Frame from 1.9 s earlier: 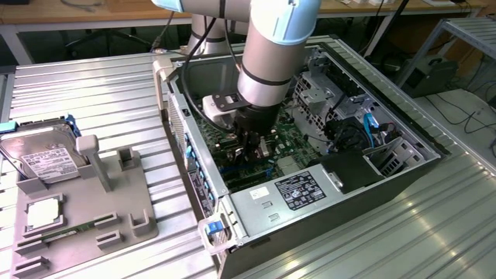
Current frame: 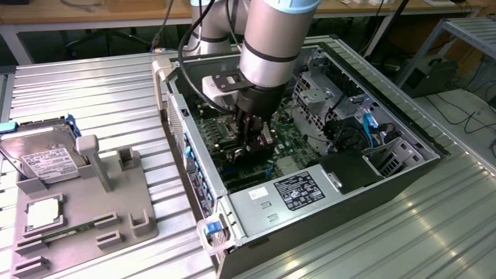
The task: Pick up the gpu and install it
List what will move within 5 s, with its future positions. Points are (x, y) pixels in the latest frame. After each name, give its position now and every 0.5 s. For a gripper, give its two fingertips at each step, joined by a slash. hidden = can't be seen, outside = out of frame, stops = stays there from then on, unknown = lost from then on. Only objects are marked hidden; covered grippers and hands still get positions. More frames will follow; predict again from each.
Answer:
gripper: (242, 143)/(247, 153) (242, 139)/(248, 150) (243, 138)/(248, 148) (245, 142)/(246, 144) (244, 143)/(244, 144) (238, 145)/(238, 145) (232, 146)/(232, 146) (228, 146)/(228, 147) (228, 146)/(229, 147) (235, 144)/(235, 144) (241, 142)/(241, 143)

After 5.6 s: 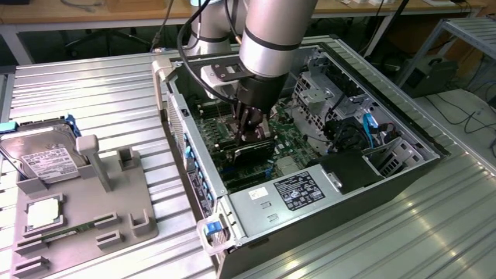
gripper: (242, 142)/(242, 143) (242, 142)/(242, 143) (242, 142)/(242, 143) (237, 143)/(237, 144) (228, 145)/(228, 145) (217, 146)/(218, 146) (213, 146)/(214, 147) (211, 147)/(211, 147) stops

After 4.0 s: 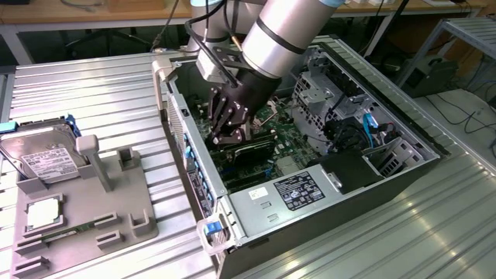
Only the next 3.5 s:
gripper: (208, 147)/(208, 148) (206, 148)/(206, 149) (208, 149)/(208, 149) (212, 148)/(212, 148) (214, 147)/(214, 147) (220, 147)/(220, 147) (226, 145)/(226, 146) (231, 144)/(231, 144)

